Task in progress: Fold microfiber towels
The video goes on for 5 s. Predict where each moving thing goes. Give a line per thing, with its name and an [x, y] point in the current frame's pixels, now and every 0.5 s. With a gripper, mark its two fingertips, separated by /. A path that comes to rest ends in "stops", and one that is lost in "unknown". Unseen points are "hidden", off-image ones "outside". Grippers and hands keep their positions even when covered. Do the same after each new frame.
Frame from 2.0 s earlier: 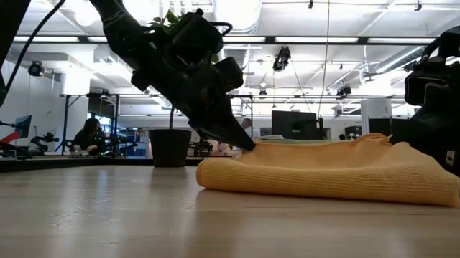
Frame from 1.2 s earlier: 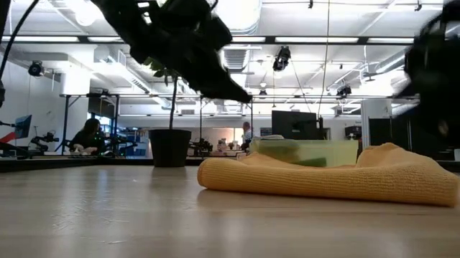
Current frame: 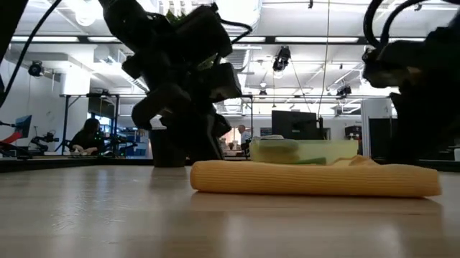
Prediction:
orange microfiber towel: [315, 177] [315, 177] [304, 177] [286, 178] [264, 182] [264, 182] [286, 184] [308, 186] [309, 187] stops
robot's left gripper: [224, 180]/[223, 180] [240, 129]/[240, 129] [256, 172]/[256, 172] [223, 200]/[223, 200] [232, 143]/[232, 143] [217, 182]/[217, 182] [203, 176]/[203, 176] [169, 144]/[167, 144] [213, 174]/[153, 187] [228, 190]/[176, 212] [204, 236]/[186, 249]
robot's right gripper: [393, 170]/[393, 170] [364, 105]/[364, 105] [391, 177]/[391, 177] [369, 183]/[369, 183] [331, 105]/[331, 105] [353, 156]/[353, 156] [355, 139]/[355, 139] [408, 74]/[404, 77] [429, 118]/[414, 128] outside/[447, 129] [459, 121]/[434, 130]

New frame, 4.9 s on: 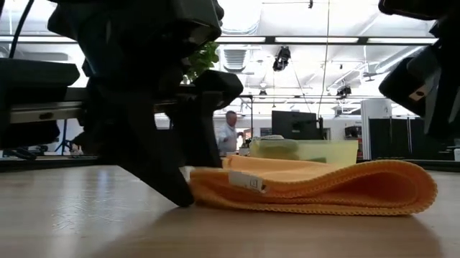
orange microfiber towel: [312, 187] [309, 185] [310, 185] [315, 187] [318, 186] [318, 175] [321, 148] [324, 129] [328, 146] [332, 162] [329, 168]
robot's left gripper: [210, 232]/[180, 253] [195, 243]/[193, 244] [192, 246]/[190, 247] [193, 246]/[191, 247] [188, 251]/[186, 253] [194, 250]/[192, 251] [192, 192]/[192, 193] [175, 139]/[175, 139] [220, 130]/[220, 130] [246, 141]/[246, 141] [252, 153]/[252, 150]
robot's right gripper: [459, 127]/[439, 135] outside/[409, 130] [459, 158]/[362, 143] [445, 207]/[354, 178] [457, 227]/[376, 196] [399, 200]/[387, 194] [419, 140]/[419, 140] outside [453, 118]/[453, 118] [423, 143]/[423, 144] [407, 163]/[407, 165]

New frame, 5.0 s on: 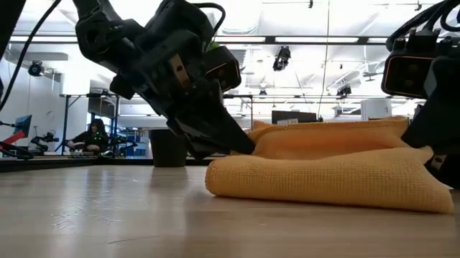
orange microfiber towel: [329, 168] [331, 169] [333, 170] [335, 172] [337, 174] [338, 174] [336, 173] [331, 171] [331, 171] [331, 171] [329, 167]
robot's left gripper: [252, 153]/[252, 150] [257, 132]/[258, 123] [272, 83]/[272, 80] [288, 133]/[288, 133] [275, 164]/[275, 164] [281, 131]/[281, 131] [265, 170]/[265, 170] [261, 180]/[261, 180] stops
robot's right gripper: [407, 163]/[407, 165] [396, 153]/[393, 162] [358, 56]/[355, 64] [330, 129]/[328, 133] [339, 133]/[339, 136] [381, 77]/[390, 95] [361, 108]/[411, 161] [386, 127]/[439, 170] [373, 169]/[419, 198] [358, 181]/[400, 210] [360, 188]/[390, 210]

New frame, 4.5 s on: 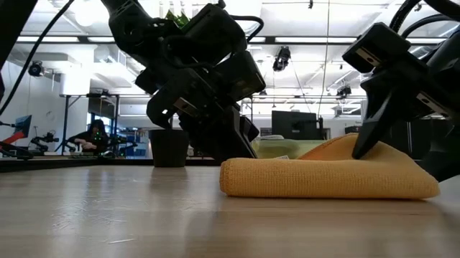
orange microfiber towel: [331, 171] [329, 167] [328, 163] [324, 154] [315, 138] [306, 122] [303, 119] [307, 131] [309, 129] [311, 127] [317, 143]
robot's left gripper: [260, 180]/[260, 180] [260, 180]/[260, 180] [270, 151]/[270, 151] outside outside outside [228, 11]/[230, 5] [229, 13]/[232, 8] [232, 18]/[235, 13] stops
robot's right gripper: [358, 181]/[400, 210] [360, 188]/[390, 210] [370, 197]/[374, 200] [353, 116]/[354, 116] [328, 56]/[328, 56] [304, 81]/[304, 81] [301, 101]/[301, 101] [313, 117]/[313, 117] [322, 132]/[322, 132] [319, 120]/[319, 120] [320, 132]/[320, 132]

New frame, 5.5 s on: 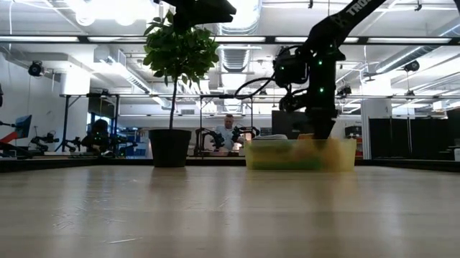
robot's left gripper: [232, 19]/[235, 13] [233, 20]/[236, 14] [236, 28]/[240, 22] [237, 30]/[240, 24] [237, 30]/[240, 25] [237, 30]/[240, 25] [237, 31]/[240, 25] [237, 33]/[240, 28] [238, 34]/[241, 28] [239, 32]/[242, 26] [242, 2]/outside
robot's right gripper: [320, 149]/[320, 149] [315, 116]/[317, 117] [310, 141]/[310, 141] [312, 142]/[312, 142] [313, 130]/[313, 130] [308, 147]/[308, 147] [310, 150]/[310, 151] [320, 120]/[320, 120] [322, 146]/[322, 146] [313, 141]/[313, 141] [286, 31]/[286, 31]

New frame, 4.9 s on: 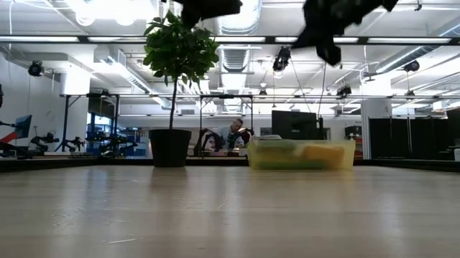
robot's left gripper: [239, 14]/[242, 9] outside outside outside outside [107, 12]/[107, 3] [113, 36]/[113, 26] [116, 67]/[117, 58] [116, 76]/[117, 67] stops
robot's right gripper: [292, 60]/[292, 60] outside outside outside outside outside outside outside [387, 12]/[387, 13] [363, 49]/[363, 49] [363, 50]/[363, 50]

